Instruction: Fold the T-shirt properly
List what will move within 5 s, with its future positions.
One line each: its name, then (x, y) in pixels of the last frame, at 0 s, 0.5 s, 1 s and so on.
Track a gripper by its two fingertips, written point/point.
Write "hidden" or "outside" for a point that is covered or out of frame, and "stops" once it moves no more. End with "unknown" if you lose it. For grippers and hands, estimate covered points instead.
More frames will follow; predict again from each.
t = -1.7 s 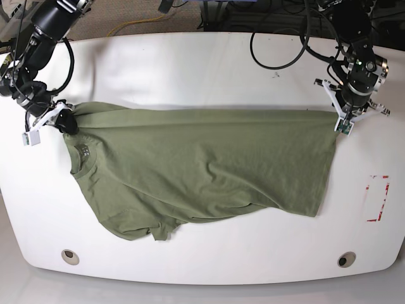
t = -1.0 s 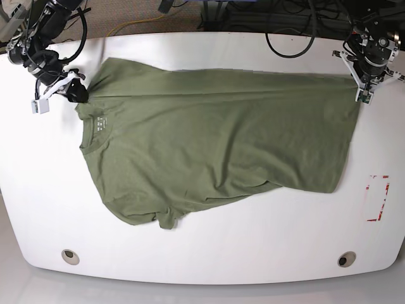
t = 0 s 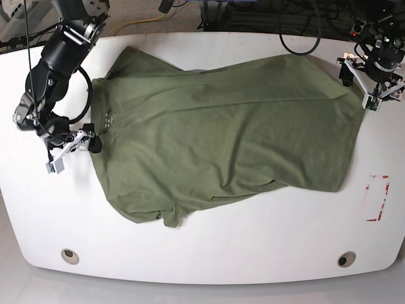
robot's left gripper: (376, 102)/(349, 92) (367, 99)/(341, 84) (373, 97)/(348, 82) (402, 140)/(375, 132) (391, 161)/(365, 165) (363, 161)/(335, 162) (346, 170)/(321, 171) (332, 165)/(326, 165) (335, 170)/(335, 170) (348, 165)/(330, 162) (353, 160)/(332, 159)
robot's right gripper: (95, 150)/(74, 148) (100, 172)/(80, 166) (127, 184)/(108, 178) (118, 178)/(117, 178) (118, 178)/(118, 178) (118, 178)/(117, 178) (118, 178)/(117, 178) (119, 178)/(118, 178) (119, 178)/(118, 178) (124, 177)/(124, 177) (124, 176)/(124, 176)

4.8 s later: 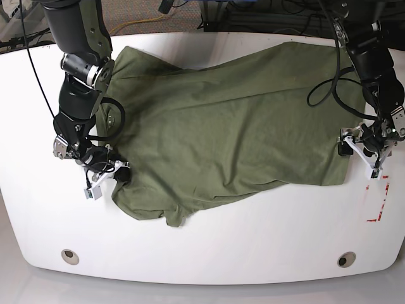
olive green T-shirt: (223, 126) (224, 127) (224, 128) (225, 148) (226, 214) (225, 257) (221, 216) (212, 157) (214, 133) (216, 125) (216, 124)
robot's left gripper: (364, 159)/(342, 158) (346, 169)/(329, 169) (335, 171)/(335, 171) (347, 195)/(346, 195) (367, 251)/(366, 251) (400, 297)/(399, 297) (363, 216)/(362, 216) (354, 141)/(354, 141) (361, 110)/(346, 99) (385, 92)/(365, 82) (354, 115)/(334, 102)
robot's right gripper: (124, 176)/(124, 176) (125, 177)/(124, 177) (125, 178)/(124, 177) (112, 203)/(111, 203) (69, 272)/(68, 272) outside (46, 216)/(46, 216) (71, 140)/(71, 140) (84, 101)/(76, 102) (70, 87)/(50, 91) (87, 103)/(68, 105)

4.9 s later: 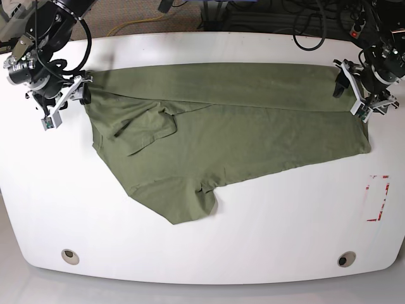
olive green T-shirt: (216, 125) (216, 120) (215, 115) (215, 110) (221, 108) (225, 107) stops
robot's left gripper: (359, 115)/(339, 103) (356, 97)/(338, 84) (355, 92)/(337, 80) (360, 80)/(342, 68) (362, 81)/(345, 68) (364, 84)/(346, 72) (363, 85)/(346, 72) (359, 84)/(342, 71) stops
robot's right gripper: (84, 103)/(64, 106) (88, 93)/(71, 94) (86, 83)/(83, 83) (83, 67)/(74, 68) (104, 103)/(79, 110) (142, 121)/(120, 131) (143, 125)/(121, 137) (138, 126)/(128, 131) (134, 128)/(133, 129) (130, 146)/(129, 146) (138, 152)/(131, 155)

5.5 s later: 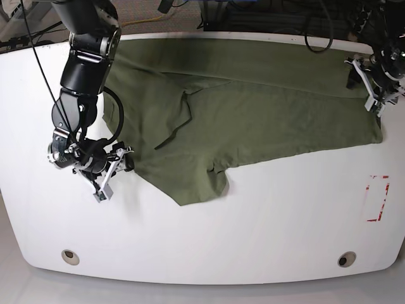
olive green T-shirt: (230, 106) (230, 106) (233, 105) (234, 105) (234, 105) (233, 105) (229, 116) (224, 119) (219, 111) (217, 99) (215, 98)
robot's left gripper: (367, 98)/(349, 88) (385, 109)/(365, 101) (401, 118)/(381, 113) (403, 135)/(379, 136) (385, 142)/(362, 143) (372, 144)/(371, 144) (369, 164)/(368, 164) (371, 168)/(371, 168) (370, 151)/(369, 151) (369, 135)/(369, 135) (364, 120)/(355, 116)
robot's right gripper: (130, 169)/(115, 173) (140, 175)/(127, 175) (173, 175)/(162, 178) (168, 175)/(168, 175) (169, 174)/(169, 174) (166, 178)/(166, 178) (146, 189)/(146, 189) (128, 192)/(127, 193) (111, 155)/(111, 156) (112, 106)/(112, 106) (115, 82)/(102, 87)

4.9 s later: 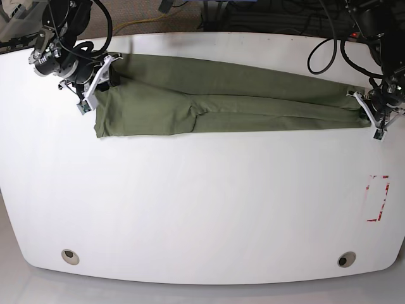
olive green T-shirt: (216, 98) (213, 98) (211, 97) (211, 97) (211, 97) (213, 98) (192, 96) (187, 96) stops
robot's left gripper: (365, 121)/(363, 120) (375, 131)/(352, 124) (384, 132)/(359, 128) (372, 109)/(350, 107) (352, 109)/(344, 108) (349, 117)/(346, 116) (283, 117)/(282, 115) (243, 113)/(241, 111) (226, 115)/(211, 87) (279, 139)/(261, 119) (288, 108)/(273, 93)
robot's right gripper: (117, 84)/(108, 87) (122, 103)/(105, 111) (128, 98)/(112, 102) (136, 98)/(121, 103) (136, 99)/(121, 103) (137, 98)/(121, 103) (137, 98)/(121, 103) (137, 99)/(121, 104) (137, 100)/(121, 104) (131, 121)/(114, 126) (90, 107)/(72, 102)

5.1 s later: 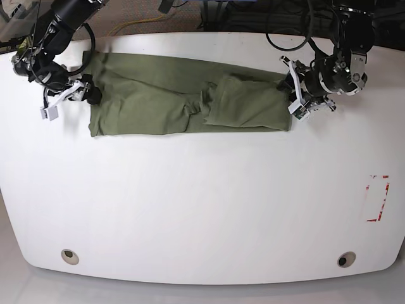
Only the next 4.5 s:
olive green T-shirt: (184, 96) (184, 96) (169, 106) (171, 118) (188, 118) (196, 118) (198, 119) (200, 120) (202, 120) (209, 122)
robot's left gripper: (287, 103)/(277, 94) (284, 100)/(280, 96) (269, 111)/(264, 107) (250, 113)/(245, 109) (249, 112)/(245, 108) (250, 112)/(245, 108) (250, 112)/(245, 108) (250, 113)/(245, 108) (254, 117)/(249, 113) (272, 133)/(267, 129)
robot's right gripper: (94, 103)/(78, 98) (129, 109)/(115, 106) (102, 117)/(101, 117) (120, 130)/(119, 131) (173, 136)/(172, 137) (189, 140)/(188, 141) (215, 136)/(214, 136) (216, 126)/(193, 139) (199, 133)/(174, 148) (210, 104)/(190, 117)

